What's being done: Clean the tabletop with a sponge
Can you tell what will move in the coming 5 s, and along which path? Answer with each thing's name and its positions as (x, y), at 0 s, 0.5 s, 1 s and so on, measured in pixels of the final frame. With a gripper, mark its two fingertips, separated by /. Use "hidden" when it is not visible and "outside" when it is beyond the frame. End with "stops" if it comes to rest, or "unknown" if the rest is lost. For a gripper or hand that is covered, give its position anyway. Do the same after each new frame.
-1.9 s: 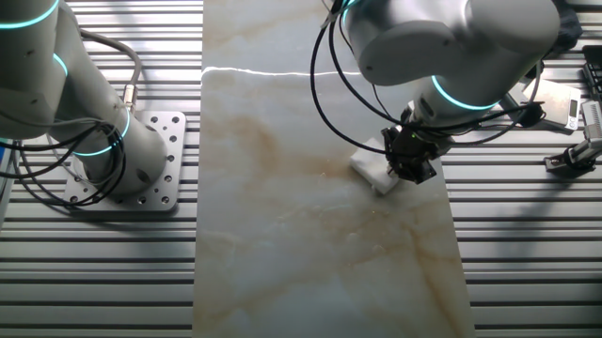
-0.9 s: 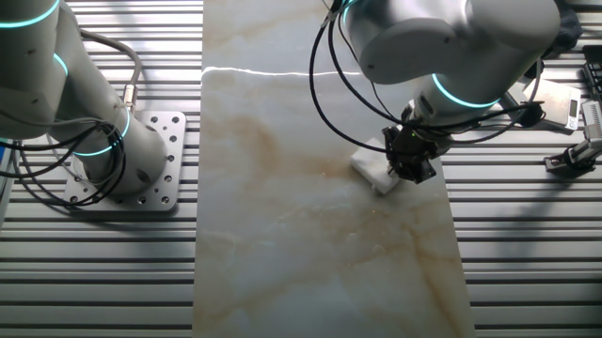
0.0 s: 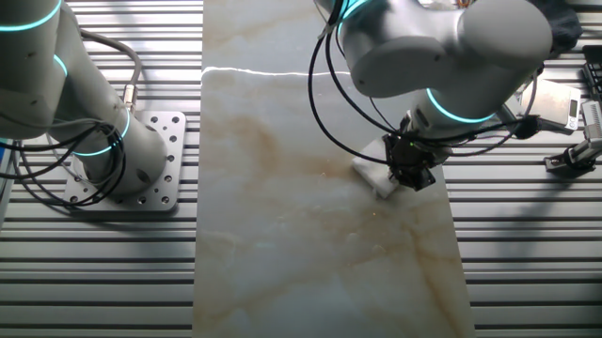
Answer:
white sponge: (380, 167) (384, 172) (388, 177) (394, 187) (405, 193) (414, 190) (421, 184) (419, 172) (418, 160) (416, 153) (413, 158)
gripper: (394, 178)/(394, 178) (395, 183)/(395, 183) (400, 188)/(400, 188) (409, 194)/(409, 194) (422, 202)/(422, 202) (436, 201)/(436, 201) (437, 194)/(437, 194) (436, 182)/(436, 182) (433, 170)/(433, 170) (428, 162)/(428, 162) (425, 171)/(425, 171)

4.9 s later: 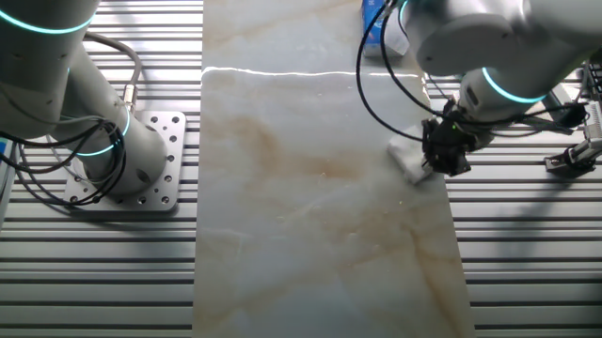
white sponge: (415, 155) (407, 170) (401, 182) (394, 188) (387, 192) (380, 197) (375, 201) (370, 206) (366, 210) (364, 214) (365, 221)
gripper: (426, 168)/(426, 168) (421, 181)/(421, 181) (414, 194)/(414, 194) (407, 200)/(407, 200) (399, 205)/(399, 205) (392, 209)/(392, 209) (387, 212)/(387, 212) (383, 218)/(383, 218) (381, 222)/(381, 222) (380, 224)/(380, 224) (380, 232)/(380, 232)

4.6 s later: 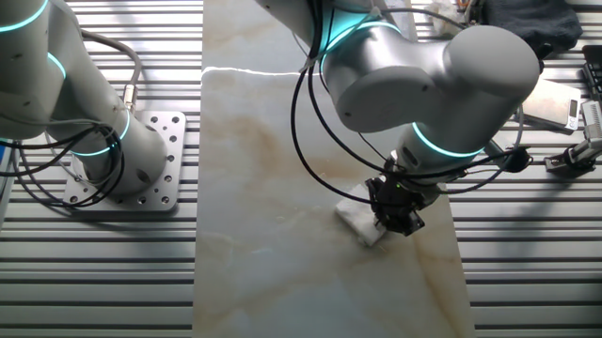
white sponge: (364, 215) (365, 222) (367, 230) (365, 235) (363, 239) (359, 242) (353, 238) (350, 228) (351, 211) (355, 199) (352, 187)
gripper: (380, 225)/(380, 225) (381, 234)/(381, 234) (384, 240)/(384, 240) (388, 250)/(388, 250) (383, 254)/(383, 254) (372, 253)/(372, 253) (367, 250)/(367, 250) (364, 238)/(364, 238) (365, 222)/(365, 222) (367, 207)/(367, 207) (363, 196)/(363, 196)

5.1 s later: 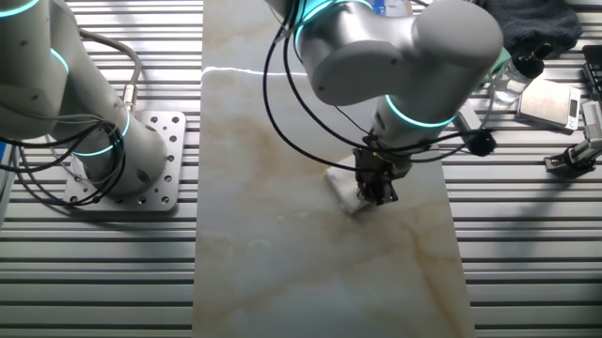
white sponge: (352, 184) (344, 184) (337, 184) (326, 192) (319, 200) (318, 206) (320, 216) (322, 223) (324, 230) (325, 235) (325, 236)
gripper: (362, 196)/(362, 196) (352, 192)/(352, 192) (346, 197)/(346, 197) (335, 204)/(335, 204) (328, 214)/(328, 214) (329, 218)/(329, 218) (333, 228)/(333, 228) (337, 236)/(337, 236) (339, 243)/(339, 243) stops

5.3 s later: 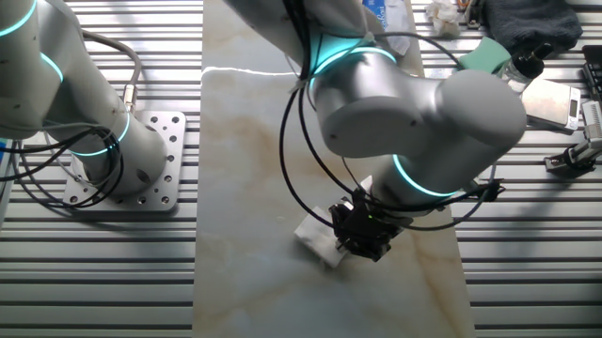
white sponge: (325, 237) (325, 237) (325, 237) (324, 236) (320, 234) (316, 231) (311, 228) stops
gripper: (341, 248)/(341, 248) (341, 248)/(341, 248) (340, 247)/(340, 247) (338, 246)/(338, 246) (336, 245)/(336, 245) (328, 242)/(328, 242) (321, 238)/(321, 238) (315, 235)/(315, 235) (318, 237)/(318, 237) (328, 242)/(328, 242) (325, 240)/(325, 240)

